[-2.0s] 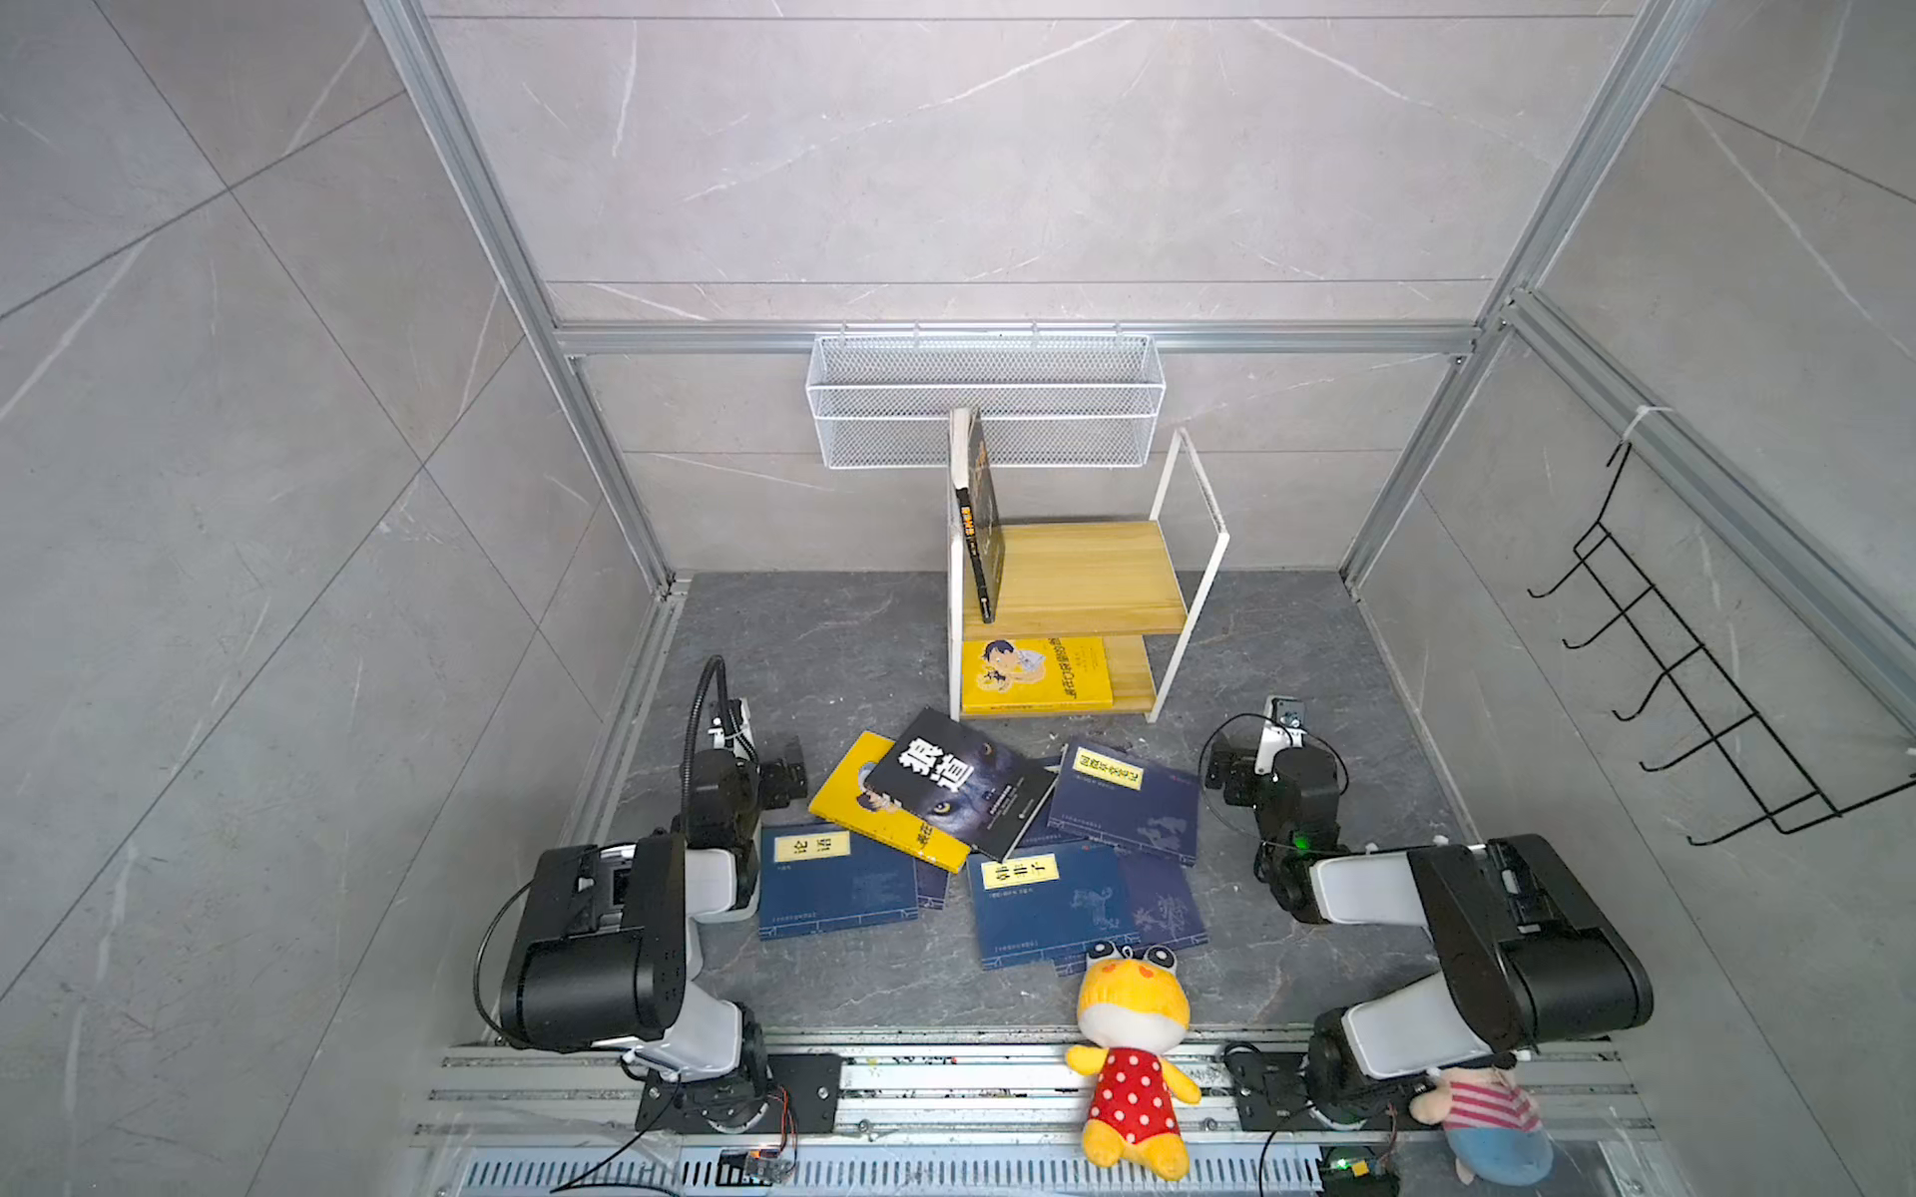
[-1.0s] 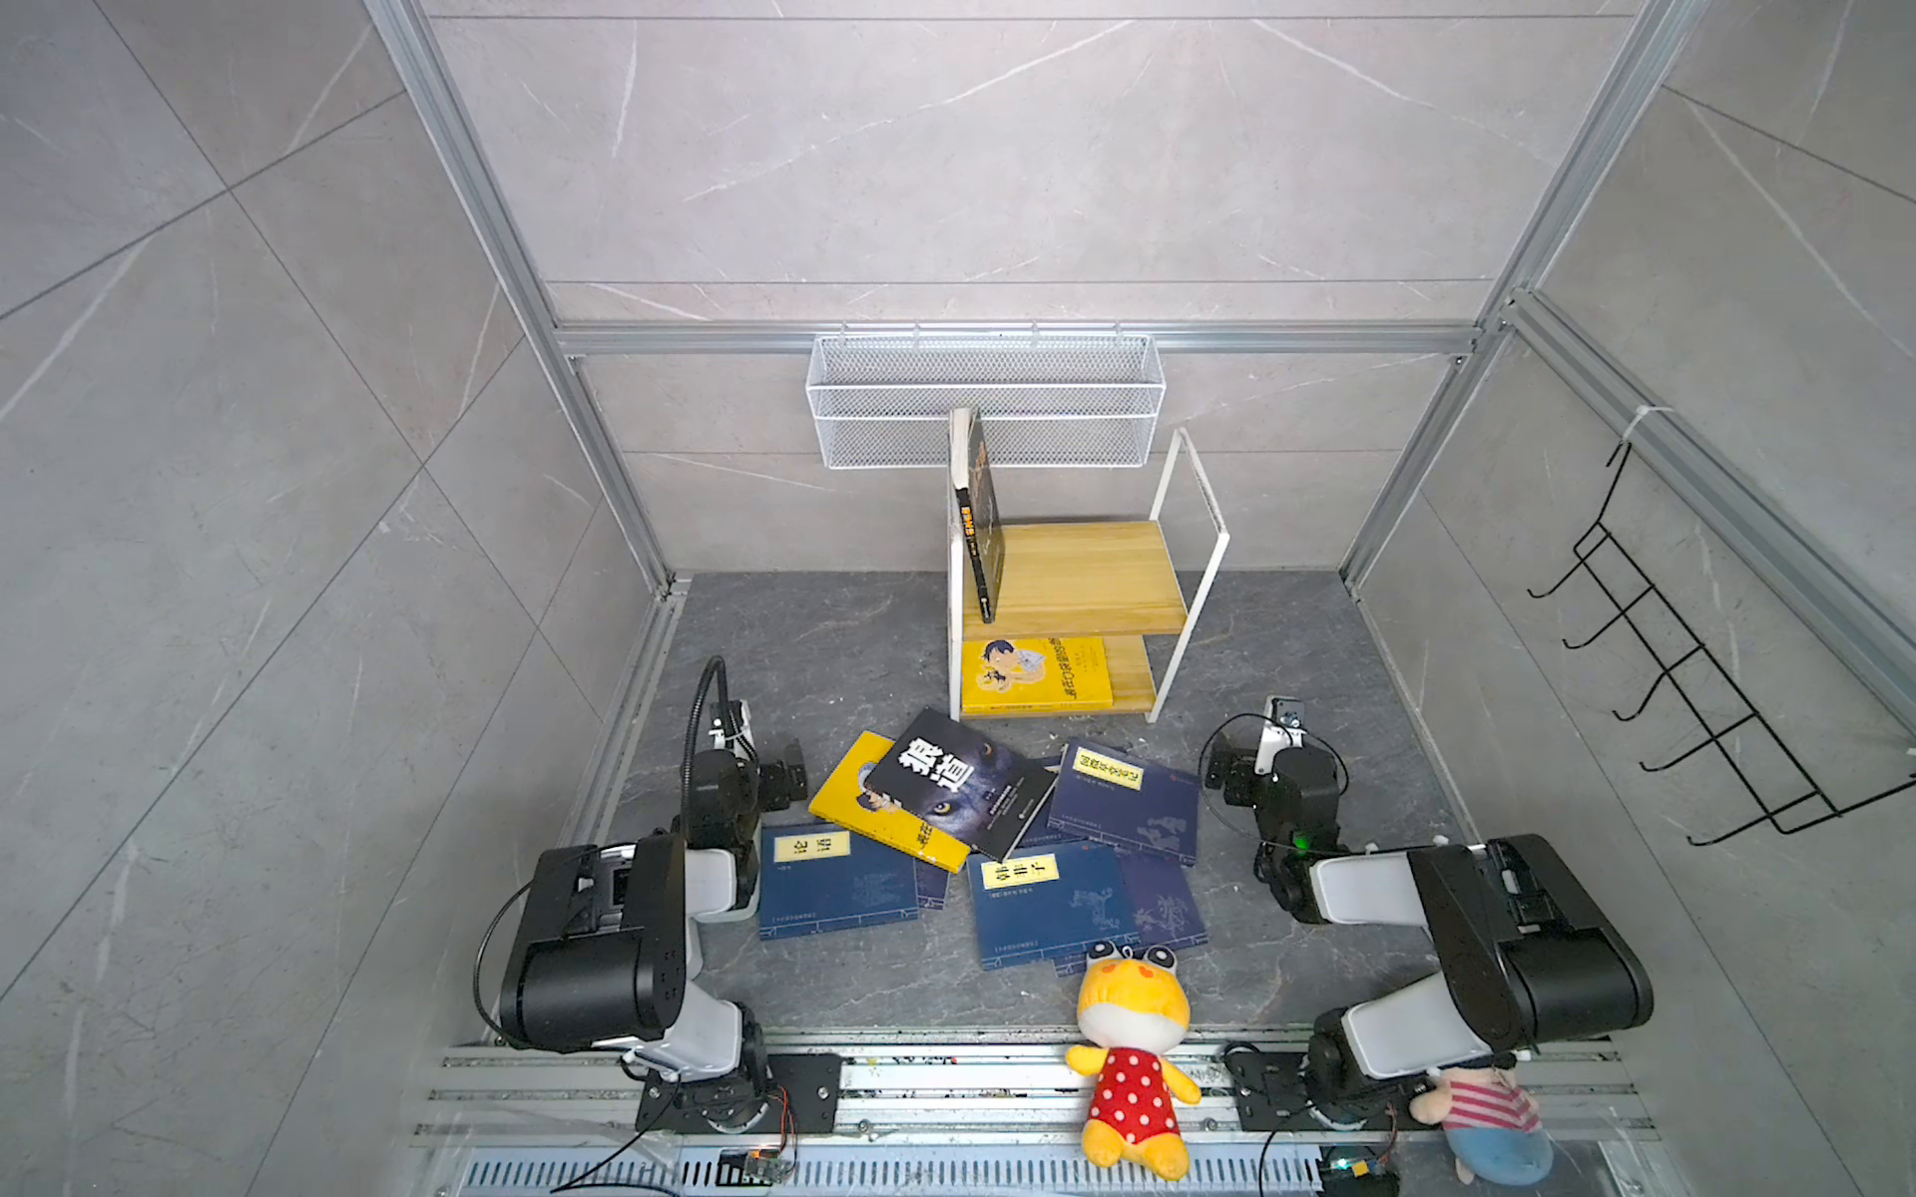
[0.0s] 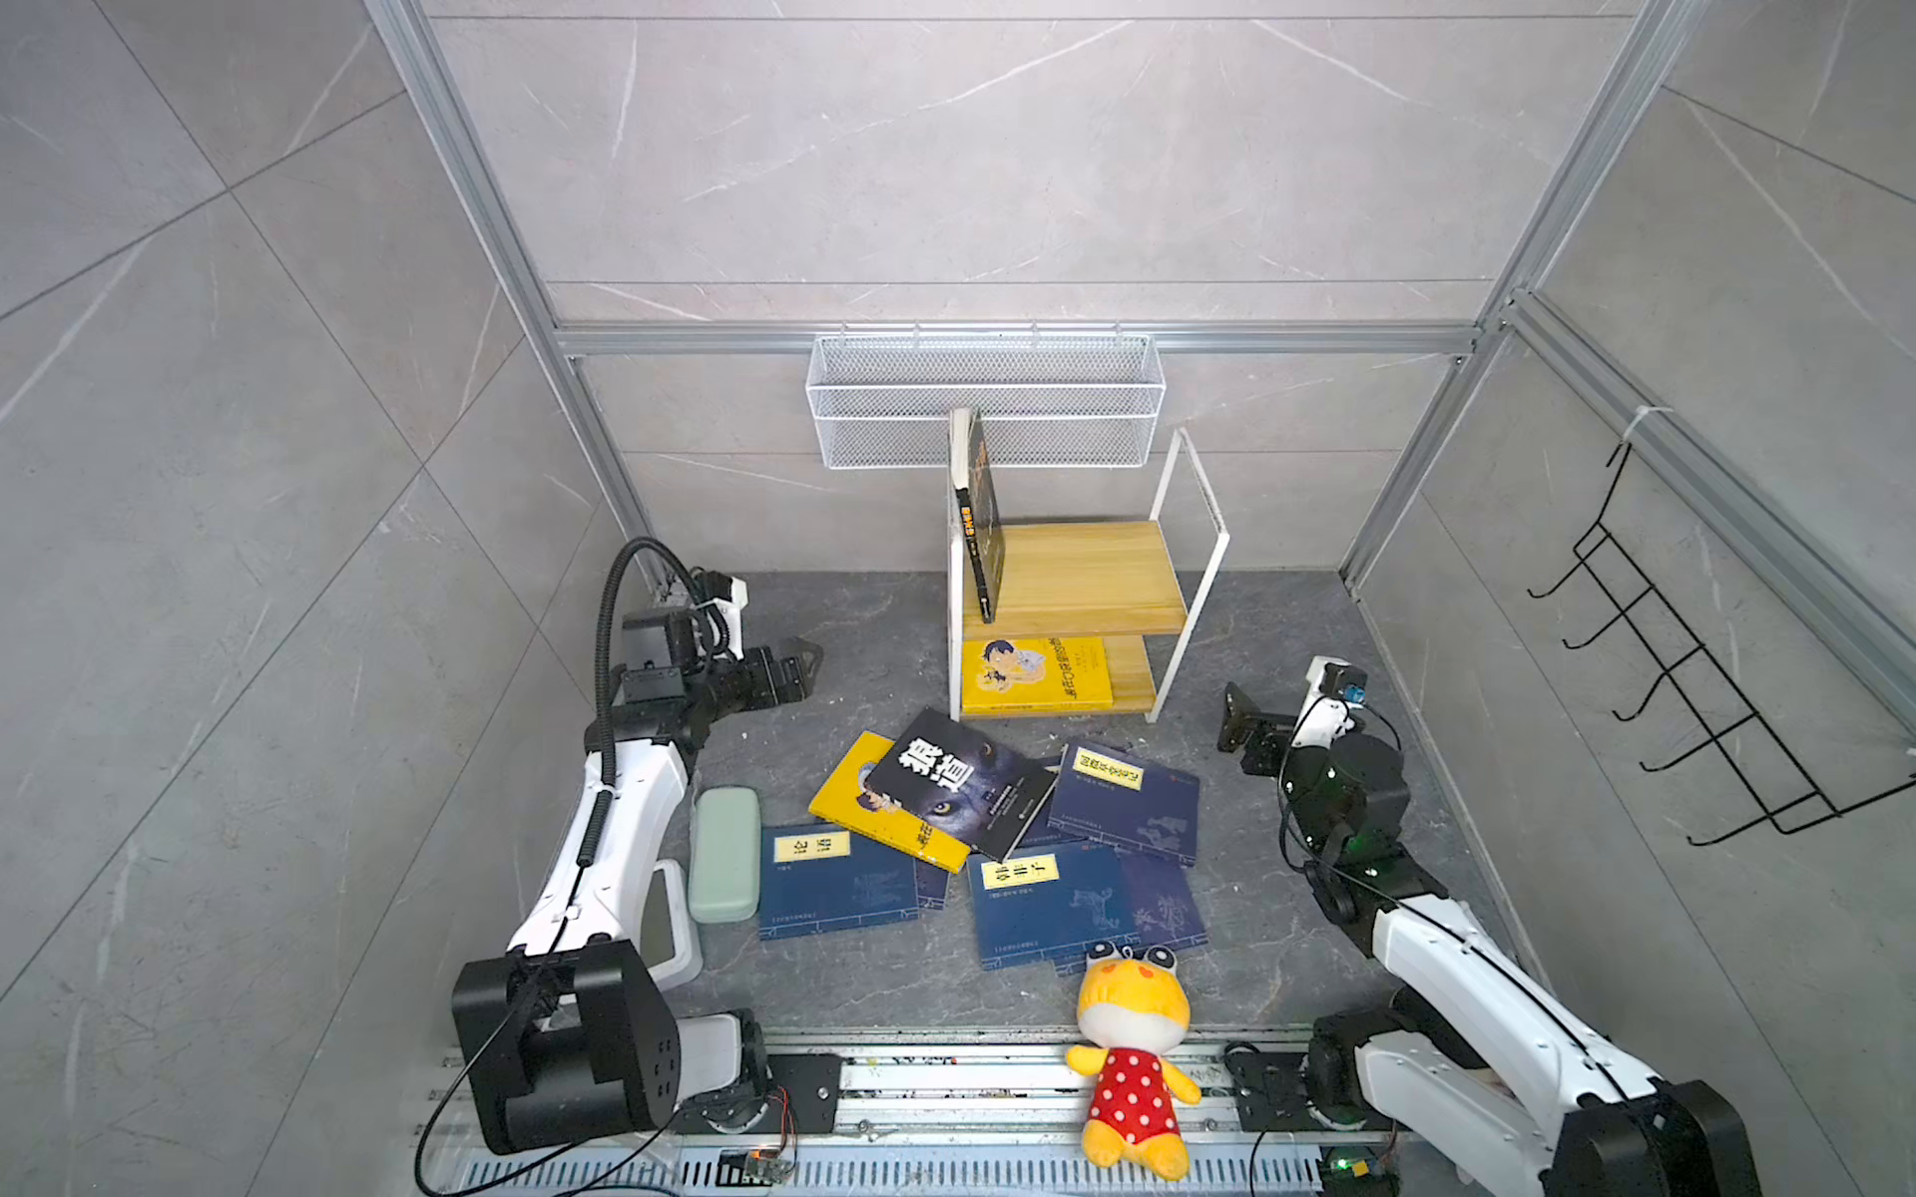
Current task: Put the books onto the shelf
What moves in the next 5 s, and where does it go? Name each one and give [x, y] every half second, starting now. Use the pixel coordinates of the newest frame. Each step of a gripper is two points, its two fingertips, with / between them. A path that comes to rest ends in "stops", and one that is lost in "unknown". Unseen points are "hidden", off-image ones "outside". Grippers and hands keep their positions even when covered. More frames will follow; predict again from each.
black book with white title: [961, 781] [961, 781] [961, 781] [961, 781] [961, 780] [959, 774] [962, 761] [968, 742] [969, 728] [955, 734] [955, 740]
left gripper: [811, 682]/[808, 643] [831, 732]/[833, 698] [852, 752]/[853, 719] [874, 764]/[877, 733] [881, 765]/[887, 738] [882, 759]/[891, 735] [880, 754]/[888, 728] [875, 749]/[882, 719] [876, 742]/[882, 713] [893, 730]/[899, 715] [884, 728]/[890, 713]
right gripper: [1221, 739]/[1230, 685] [1104, 784]/[1113, 740] [1018, 815]/[1030, 770] [991, 818]/[1004, 782] [993, 809]/[1002, 792] [1002, 802]/[1009, 788] [1016, 790]/[1021, 778] [1032, 775]/[1036, 763] [1042, 762]/[1045, 750] [1034, 762]/[1037, 744] [1057, 774]/[1058, 741]

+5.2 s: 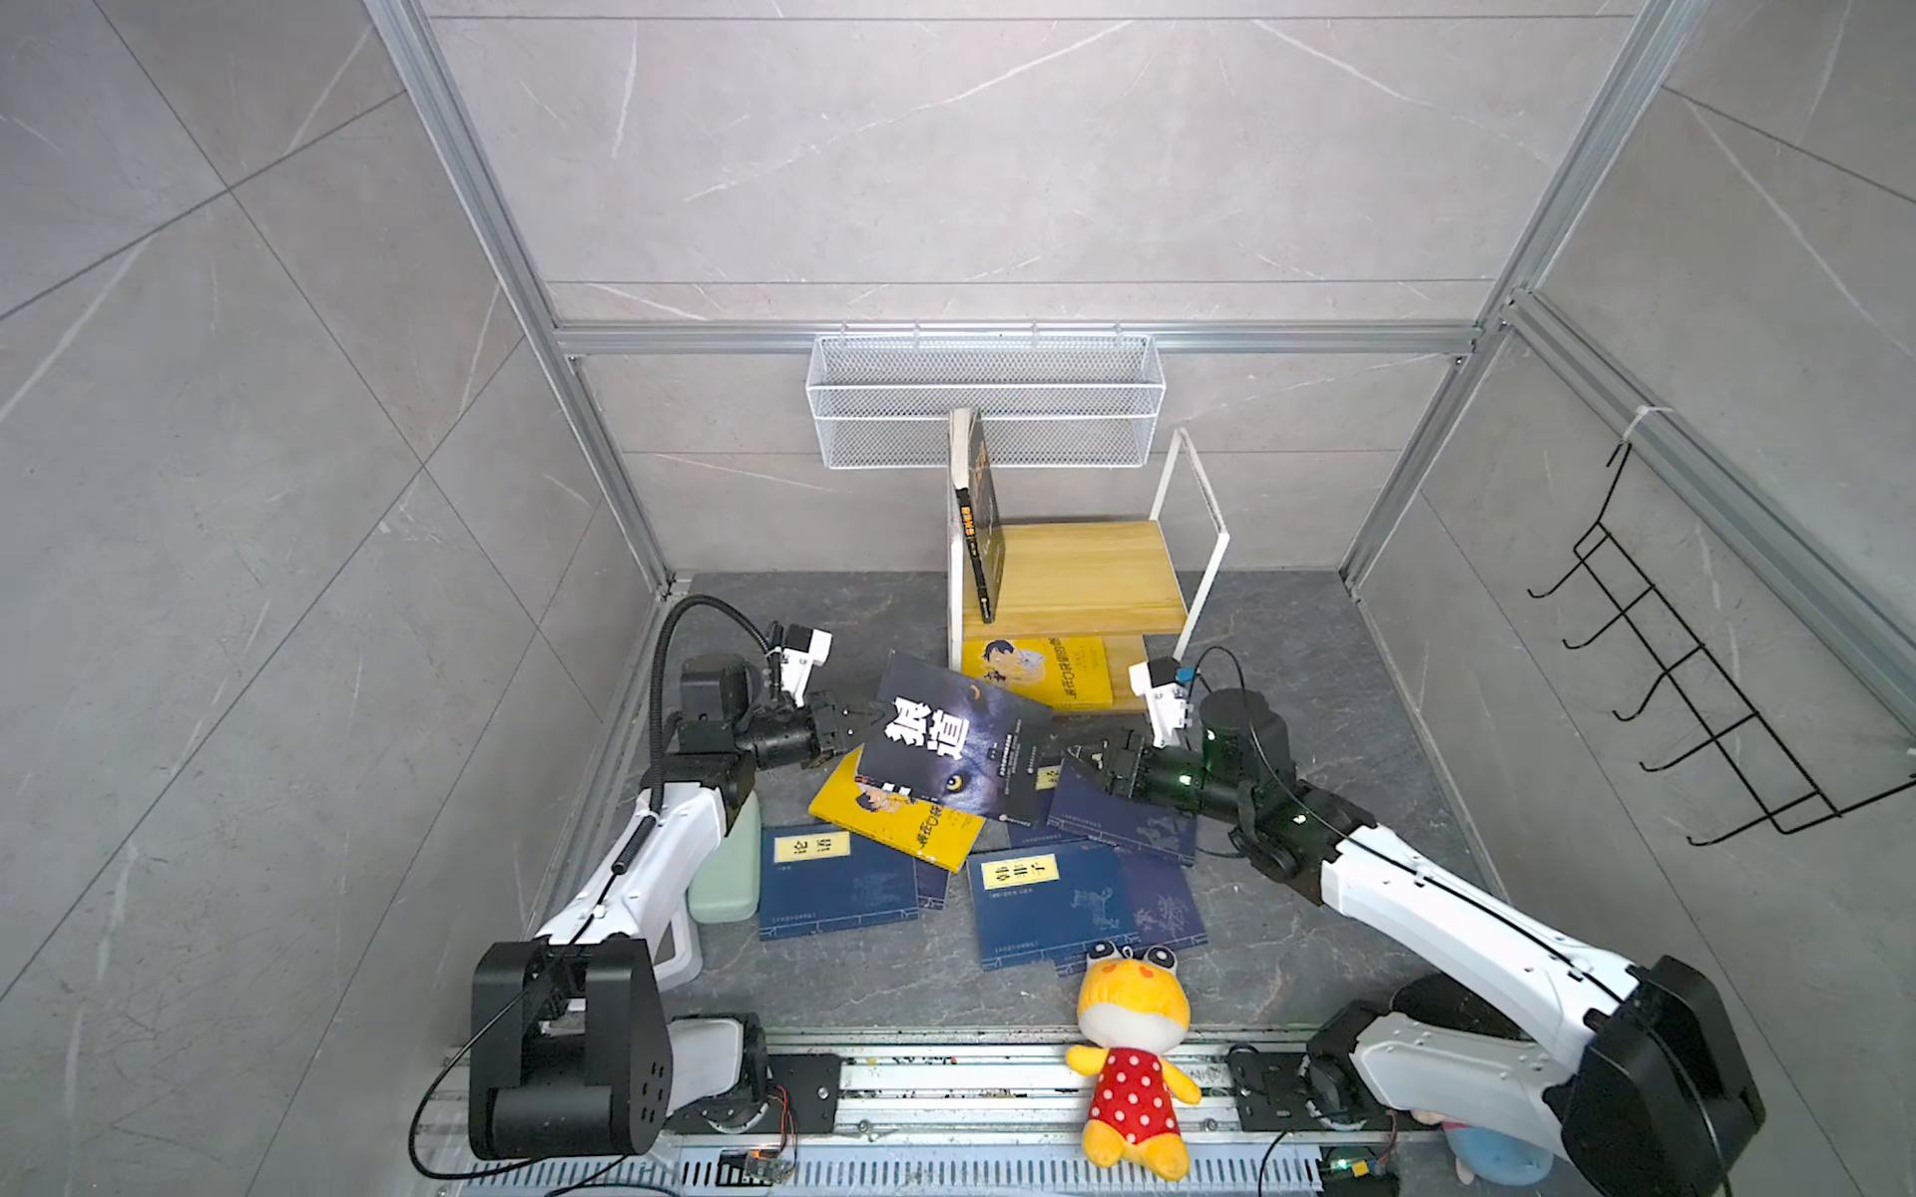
black book with white title: [955, 742] [937, 724] [934, 718] [927, 716] [929, 735] [961, 736] [1015, 708] [1078, 632] [1056, 565] [1037, 513] [1028, 520]
left gripper: [880, 727]/[886, 712] [865, 718]/[871, 703] [859, 715]/[865, 700] [853, 715]/[859, 700] [842, 723]/[838, 690] [823, 730]/[820, 689] [810, 751]/[814, 712] [831, 819]/[837, 780] [837, 828]/[843, 789] stops
right gripper: [1066, 778]/[1066, 739] [1015, 820]/[1030, 781] [937, 835]/[961, 793] [924, 793]/[937, 765] [921, 771]/[930, 754] [967, 765]/[977, 753] [1042, 746]/[1055, 738] [1101, 676]/[1116, 671] [1065, 608]/[1080, 606] [1034, 555]/[1049, 555] [1024, 564]/[1039, 564]

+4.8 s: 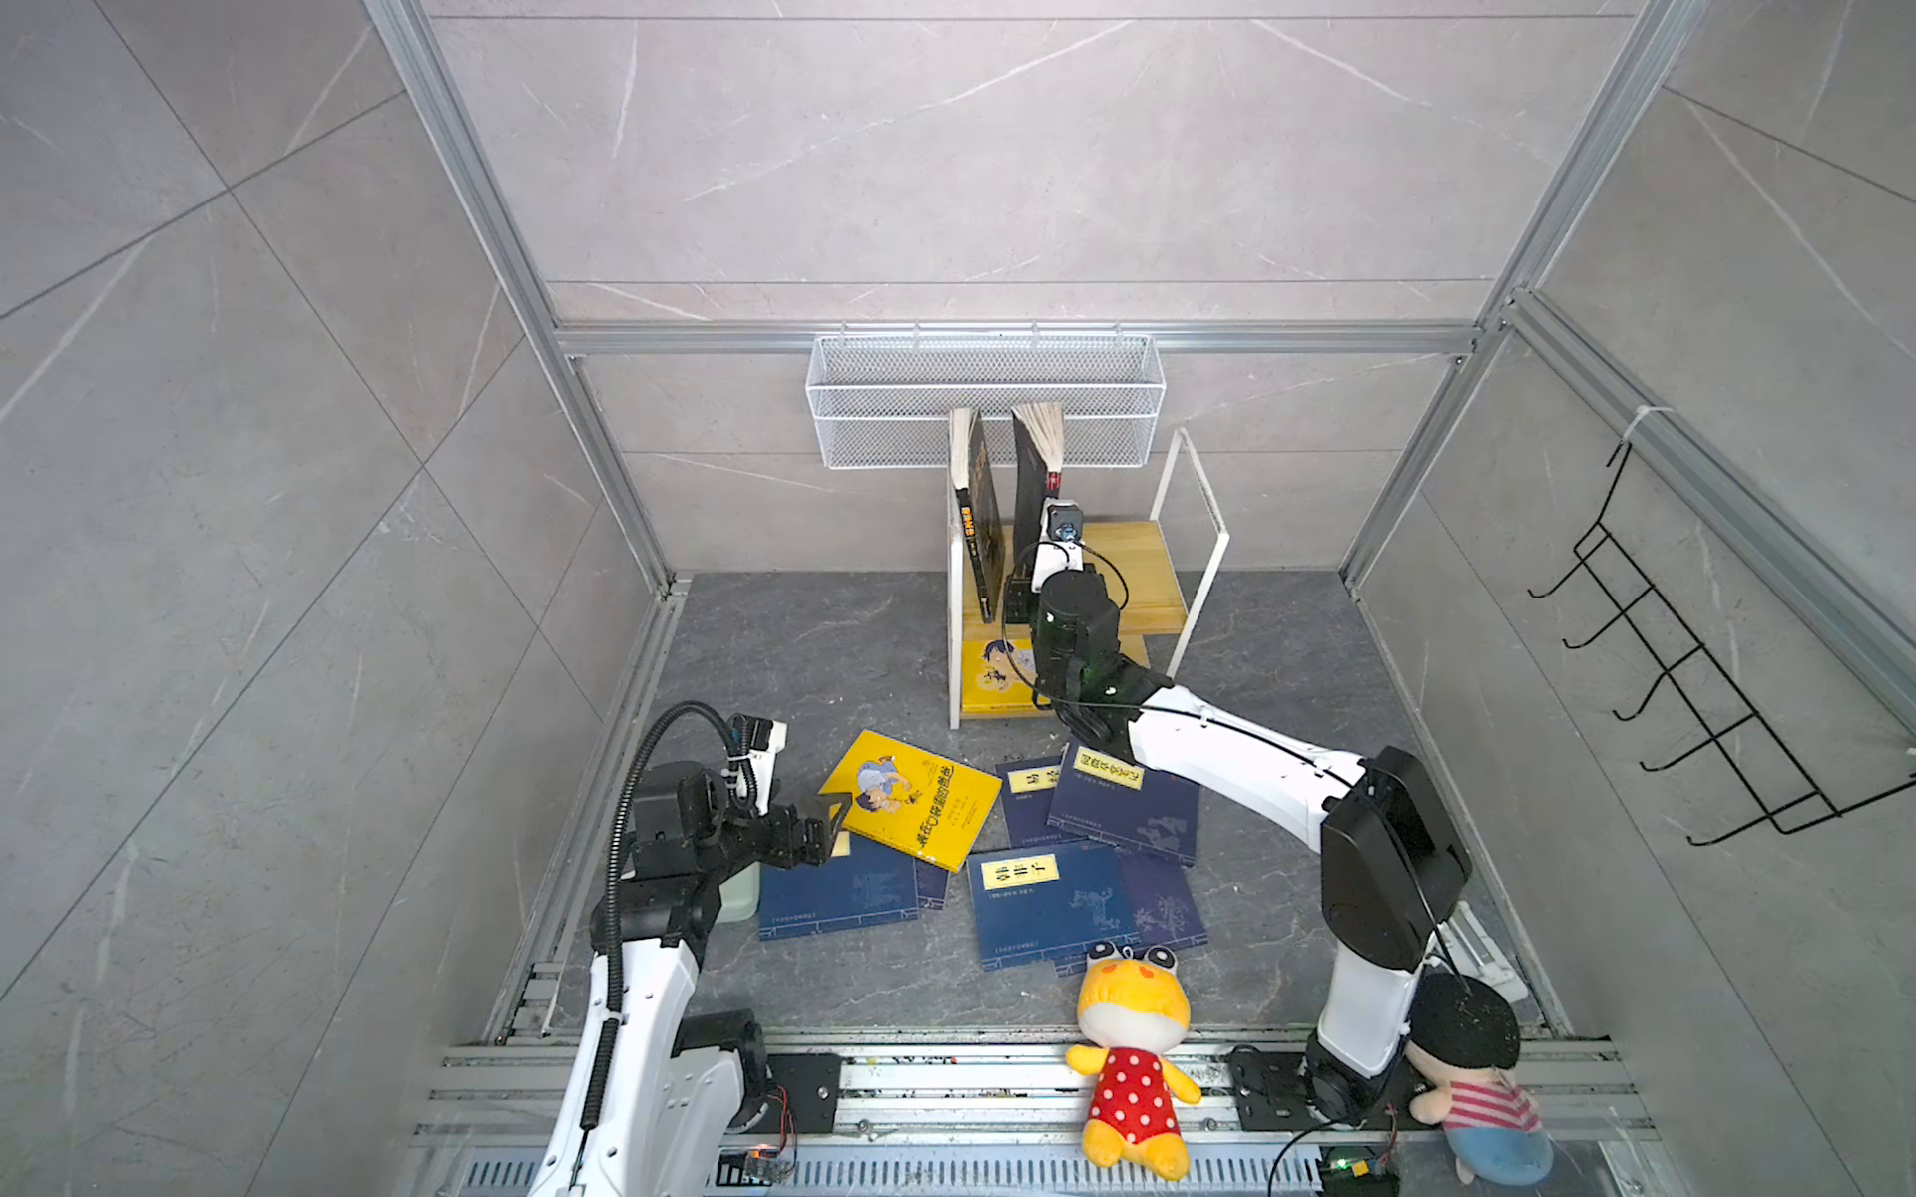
right gripper: [1030, 560]/[1045, 560] [1018, 570]/[1033, 570] [1007, 580]/[1022, 580] [999, 590]/[1017, 589] [991, 601]/[1012, 598] [992, 629]/[1019, 624] [994, 659]/[1026, 651] [1019, 600]/[1033, 594] [999, 584]/[1008, 575] [993, 569]/[999, 560] [989, 570]/[995, 561]

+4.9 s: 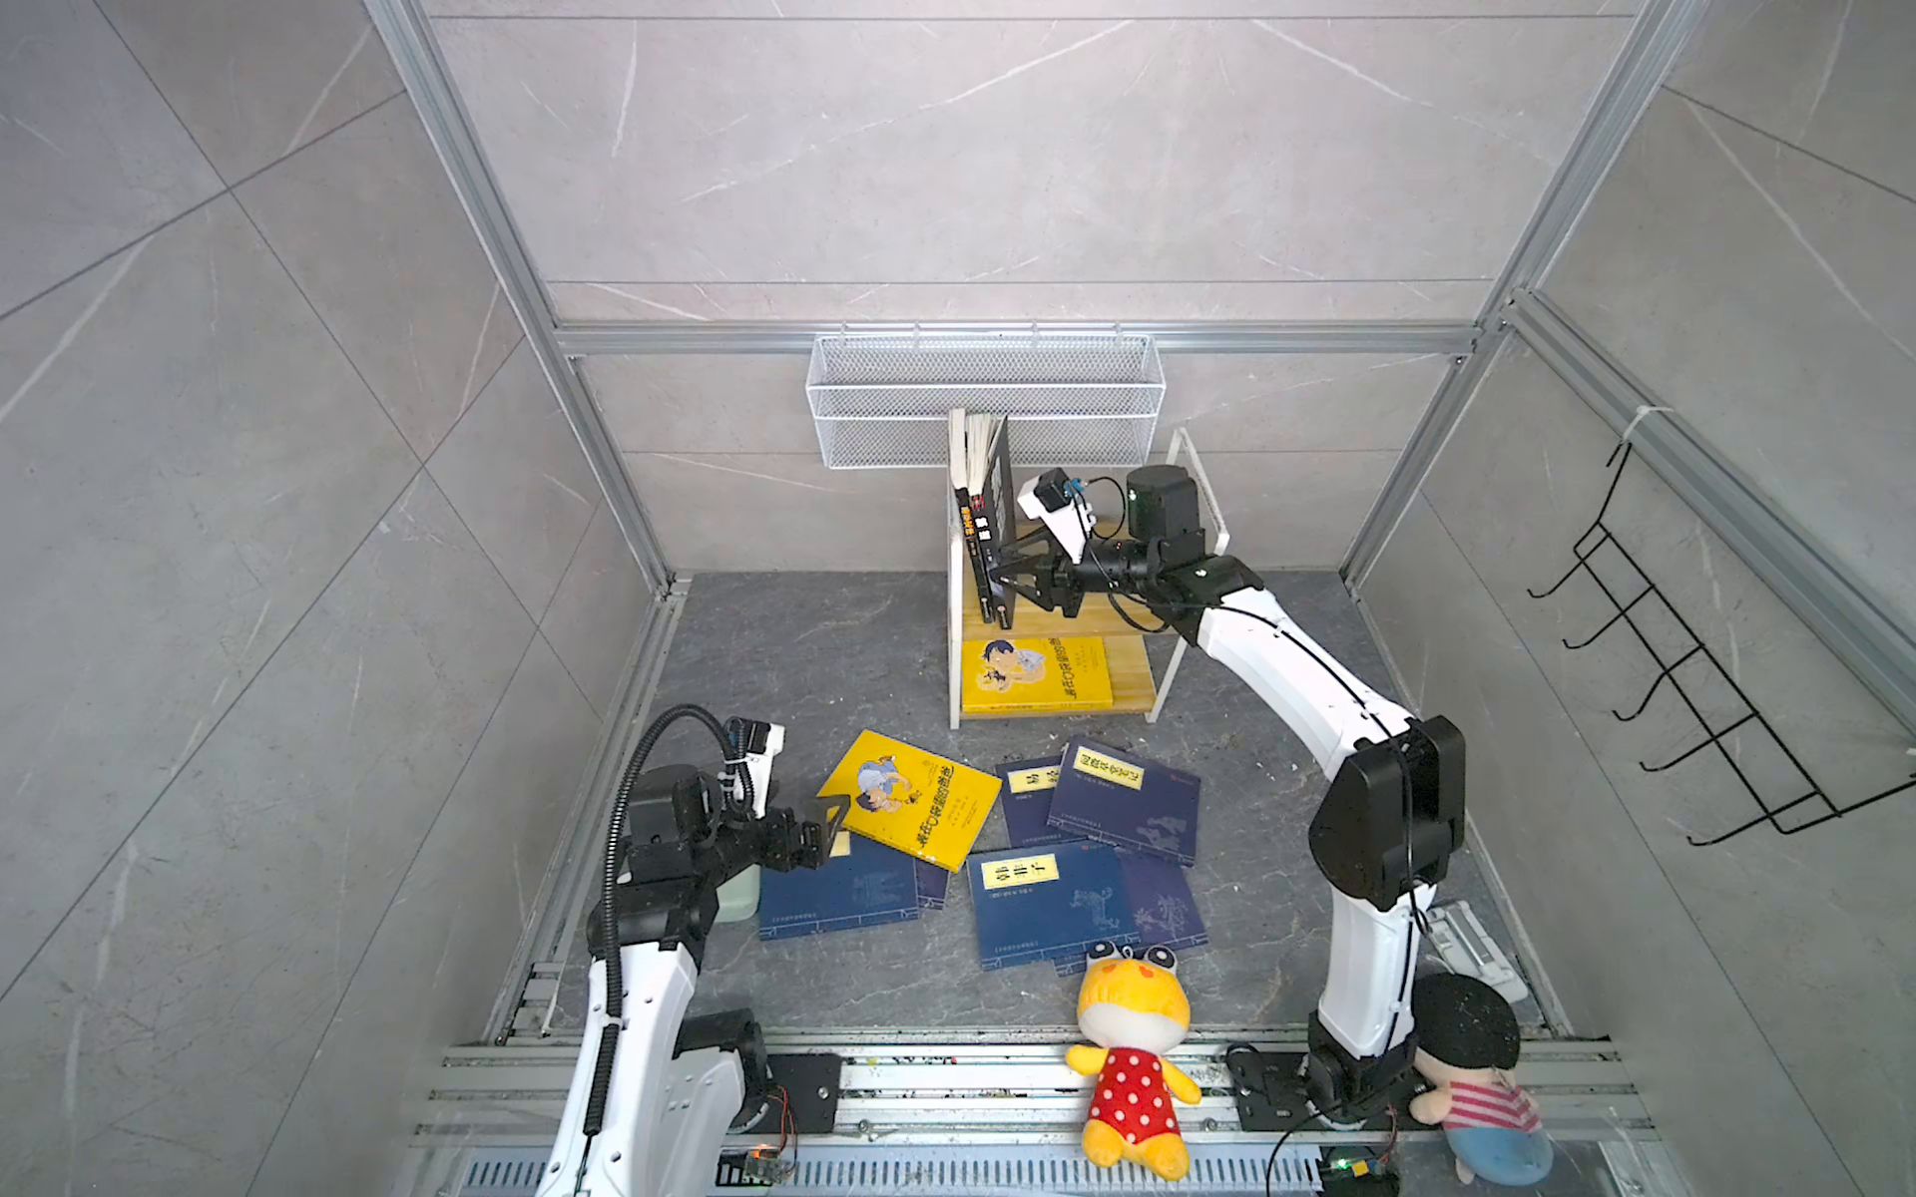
right gripper: [988, 569]/[994, 560] [994, 577]/[1001, 568] [999, 585]/[1008, 576] [1015, 586]/[1023, 576] [1045, 576]/[1052, 565] [1075, 566]/[1081, 554] [1030, 557]/[1036, 545] [1012, 557]/[1018, 545] [1023, 564]/[1029, 552] [1047, 592]/[1055, 578] [1042, 689]/[1047, 666]

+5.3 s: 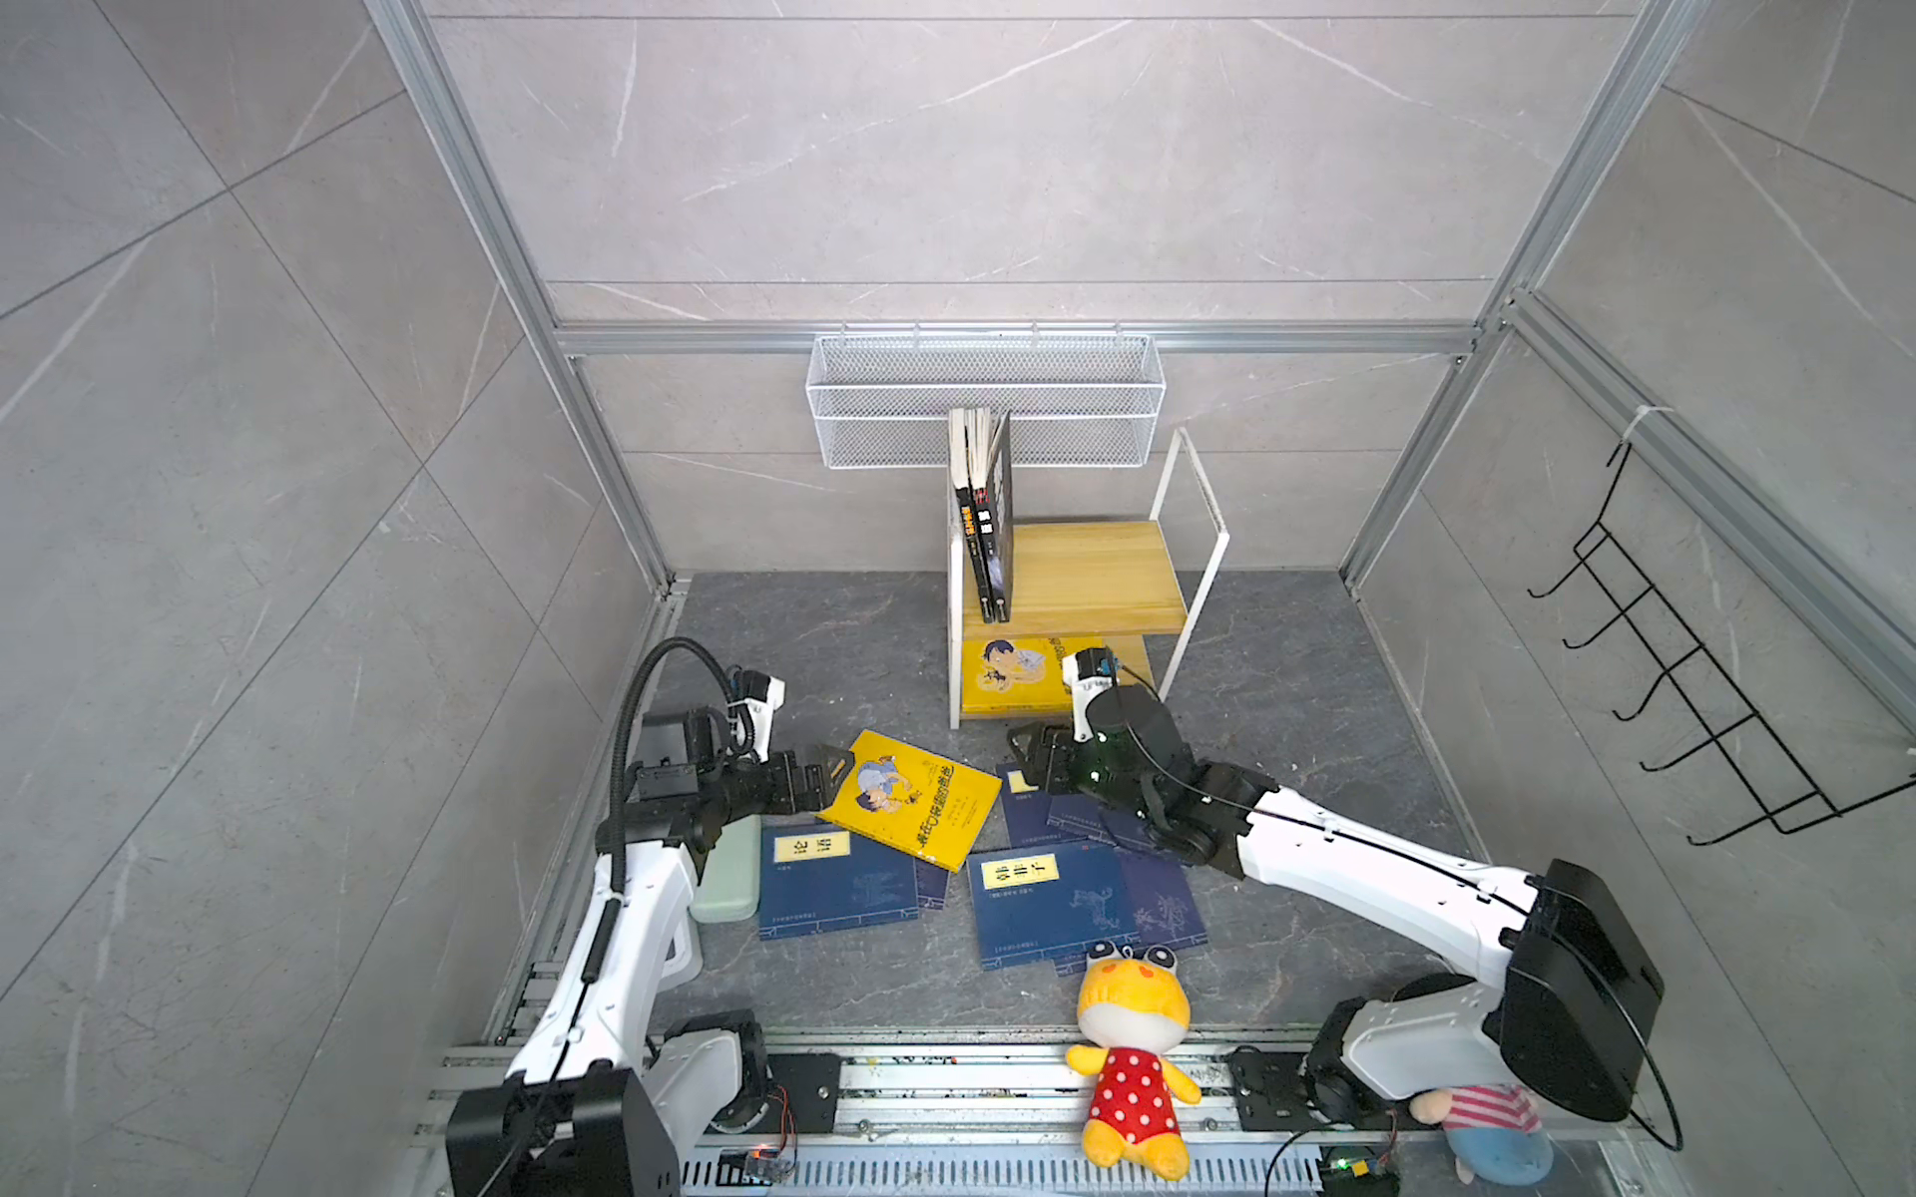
yellow cartoon book: [904, 799] [904, 799] [904, 799] [905, 798] [907, 791] [918, 773] [939, 755] [945, 760] [939, 774] [934, 778] [916, 778]
right gripper: [1012, 766]/[1009, 733] [980, 801]/[977, 769] [963, 813]/[963, 788] [960, 806]/[960, 790] [956, 795]/[959, 786] [972, 773]/[975, 764] [1001, 755]/[1004, 746] [1011, 756]/[1014, 747] [1008, 768]/[1011, 753] [1010, 792]/[1013, 761] [974, 859]/[998, 823]

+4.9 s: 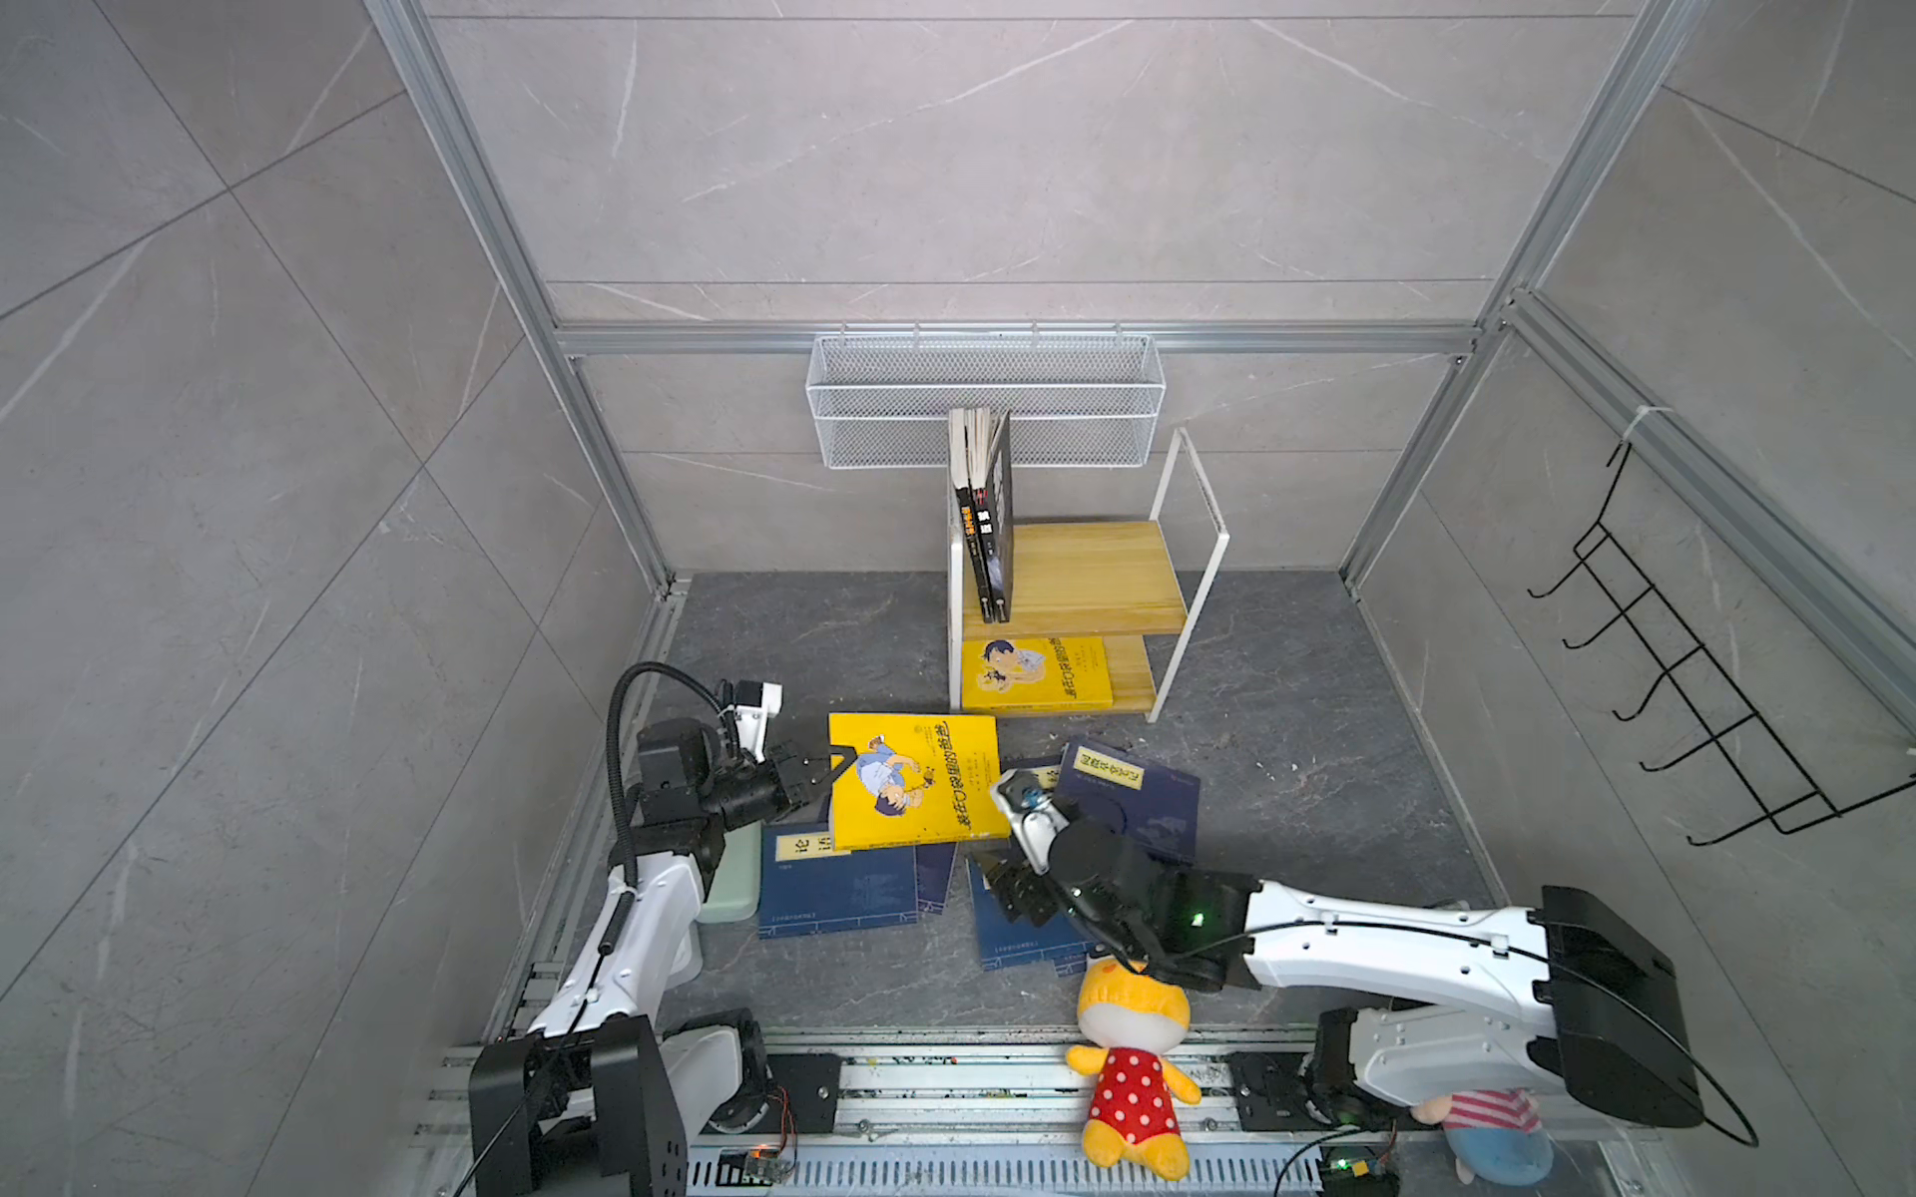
yellow cartoon book: [916, 778] [913, 781] [913, 780] [923, 780] [984, 782] [1072, 755] [1091, 723] [1062, 688] stops
left gripper: [847, 763]/[856, 751] [844, 766]/[853, 751] [843, 765]/[852, 749] [837, 767]/[847, 745] [817, 782]/[833, 741] [805, 775]/[826, 736] stops
right gripper: [976, 862]/[1003, 826] [958, 838]/[964, 805] [927, 825]/[932, 803] [923, 812]/[926, 800] [984, 811]/[987, 799] [1069, 780]/[1072, 768] [1084, 744]/[1088, 732] [1053, 709]/[1056, 697] [1033, 700]/[1030, 683] [1018, 703]/[1004, 679] [1015, 706]/[997, 682]

